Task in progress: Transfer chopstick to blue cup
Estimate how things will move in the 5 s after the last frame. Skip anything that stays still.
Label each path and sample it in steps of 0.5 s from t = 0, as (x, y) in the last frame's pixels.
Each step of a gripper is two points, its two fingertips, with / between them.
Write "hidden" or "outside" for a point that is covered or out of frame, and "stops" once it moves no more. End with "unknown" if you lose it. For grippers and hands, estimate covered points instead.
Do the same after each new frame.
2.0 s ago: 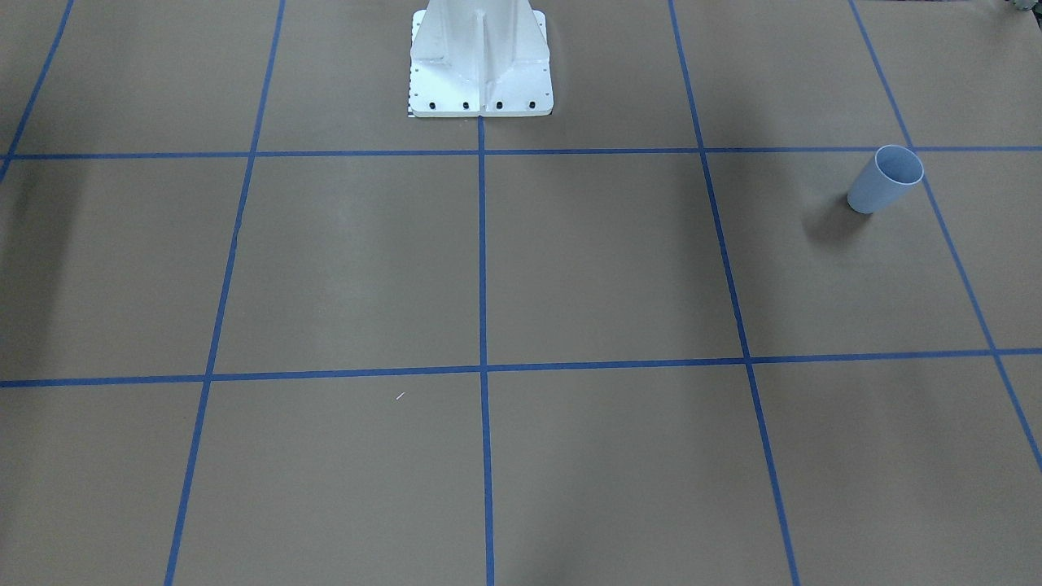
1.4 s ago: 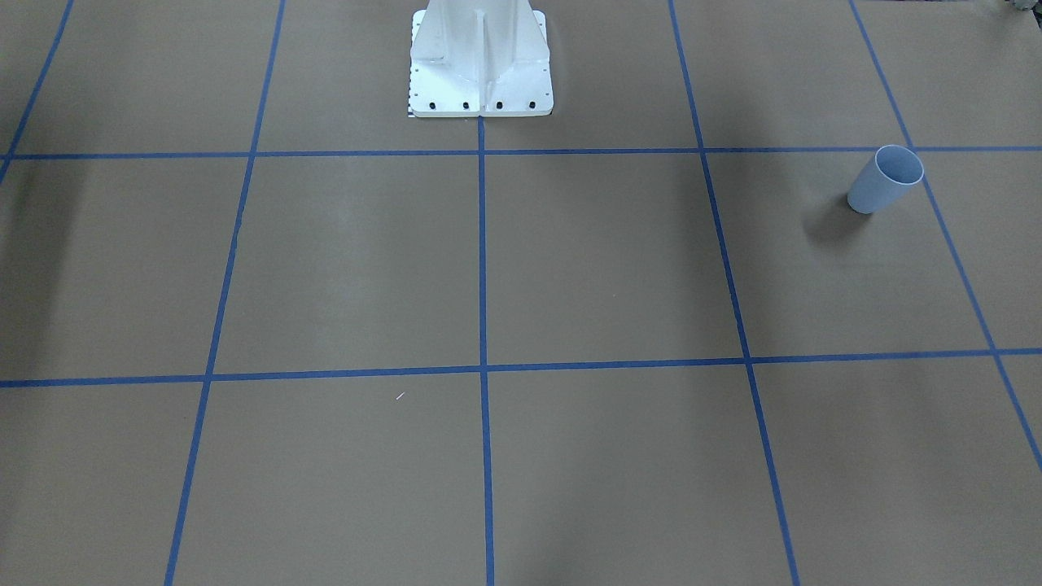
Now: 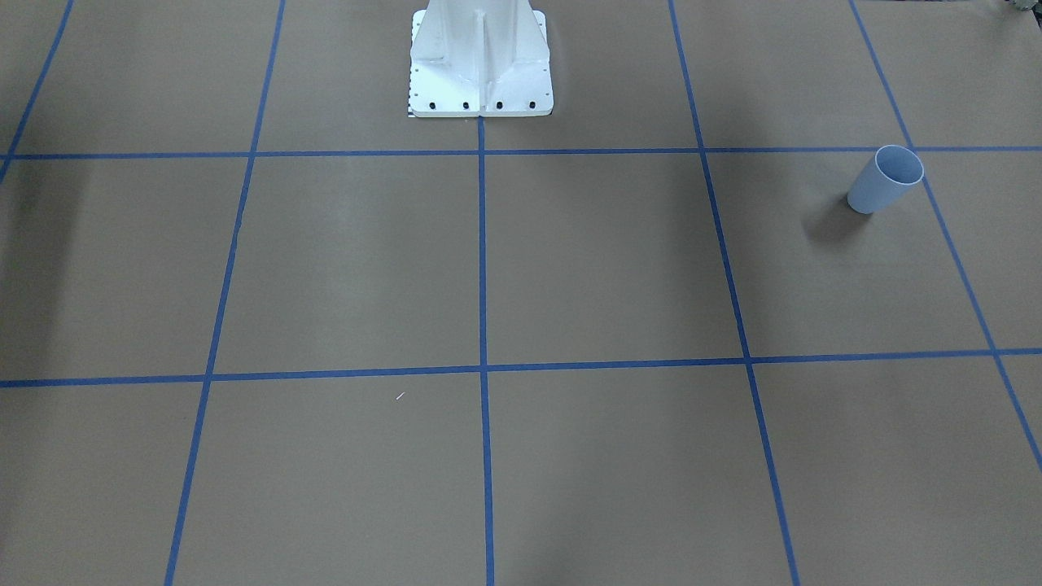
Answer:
blue cup: (884, 181) (884, 181) (884, 181) (884, 181) (884, 181) (884, 181) (884, 181) (877, 179) (836, 195) (753, 234) (676, 261)
robot's left gripper: outside outside/(1001, 175) (967, 162)/(922, 164) (950, 157)/(906, 160) (943, 158)/(899, 162) (935, 160)/(892, 164) (923, 163)/(891, 166) (903, 168)/(900, 168) (888, 180)/(886, 180) (824, 233)/(822, 233) (661, 241)/(659, 242)

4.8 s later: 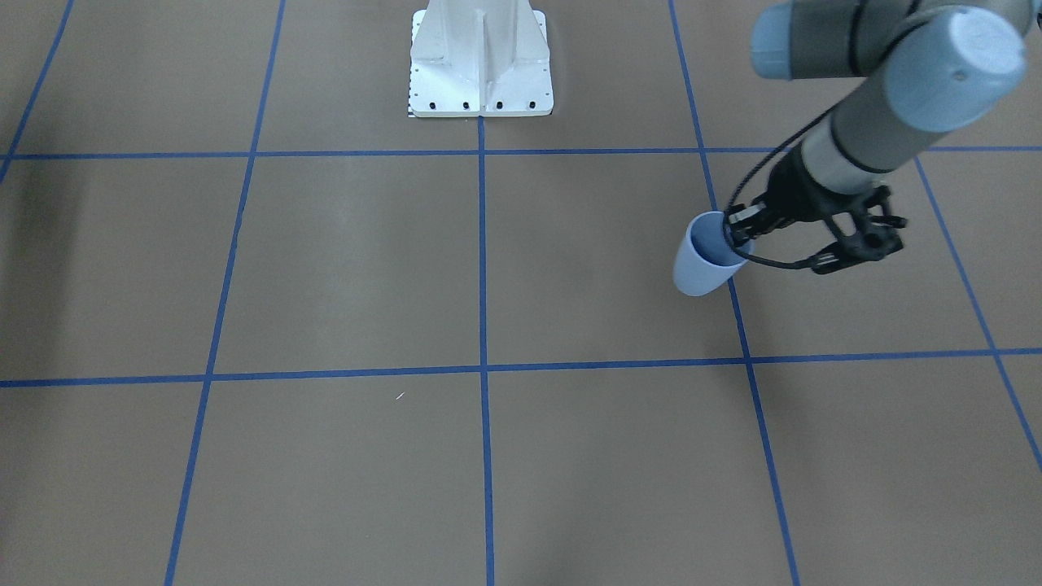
blue cup: (710, 254) (639, 268) (567, 281) (496, 295) stops
robot's left gripper: (742, 240)/(740, 241) (598, 256)/(595, 257) (535, 283)/(532, 284) (515, 284)/(513, 285) (515, 278)/(491, 285) (560, 286)/(500, 301) (610, 289)/(549, 303) (630, 290)/(569, 306) (649, 296)/(588, 313) (658, 298)/(597, 315) (669, 279)/(605, 295)

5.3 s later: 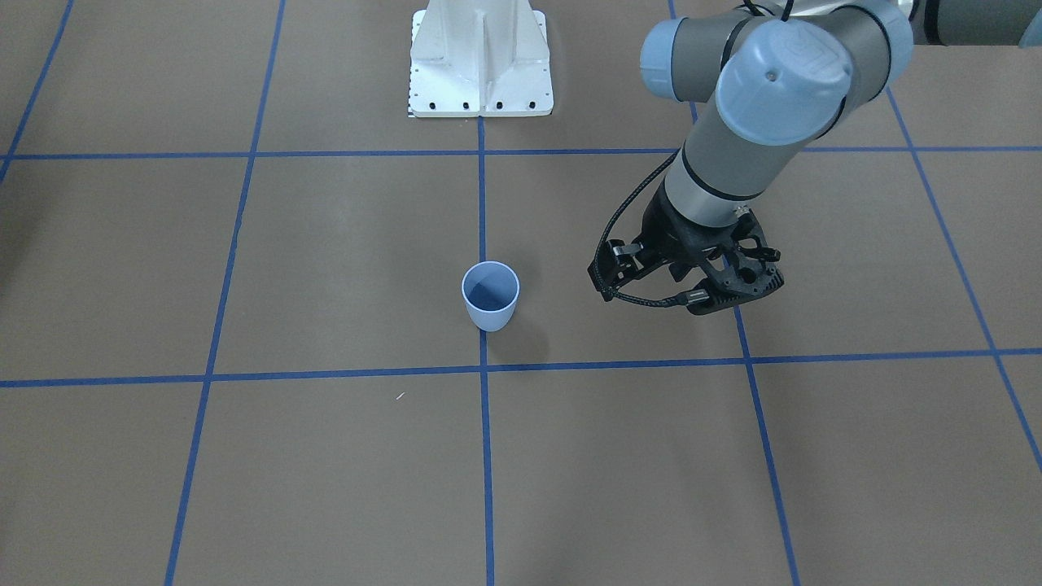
pink chopstick: hidden hidden hidden hidden hidden (44, 256) (312, 215) (405, 203) (462, 196) (474, 214) (480, 234)
robot's left gripper: (672, 276)/(607, 293) (672, 274)/(608, 290) (671, 271)/(606, 287) (672, 267)/(607, 283) (711, 263)/(645, 274) (835, 278)/(768, 288) (899, 282)/(833, 291) (909, 289)/(844, 299) (922, 297)/(856, 306) (933, 297)/(867, 307) (937, 297)/(872, 307)
robot's right gripper: outside outside outside outside outside (20, 176)/(14, 174) (319, 143)/(313, 141) (421, 121)/(415, 120) (465, 131)/(458, 130) (472, 155)/(466, 154) (478, 184)/(471, 184)

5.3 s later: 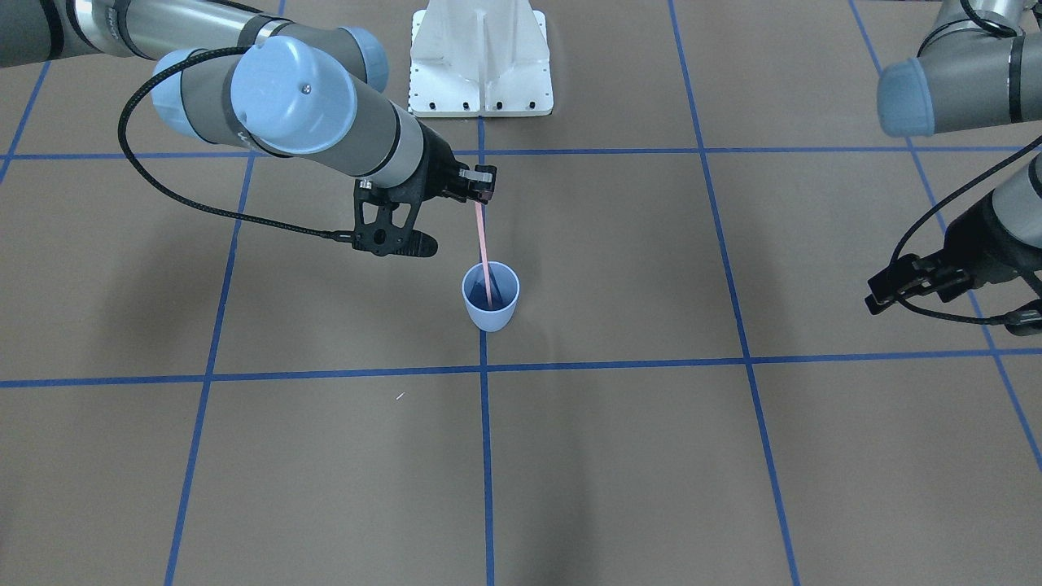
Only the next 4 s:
robot's left gripper: (938, 296)/(872, 306) (937, 295)/(871, 305) (955, 297)/(887, 304) outside/(1026, 299) outside outside outside stops
robot's right gripper: (488, 198)/(470, 197) (496, 233)/(440, 231) (310, 303)/(241, 312) (34, 314)/outside outside outside outside outside outside

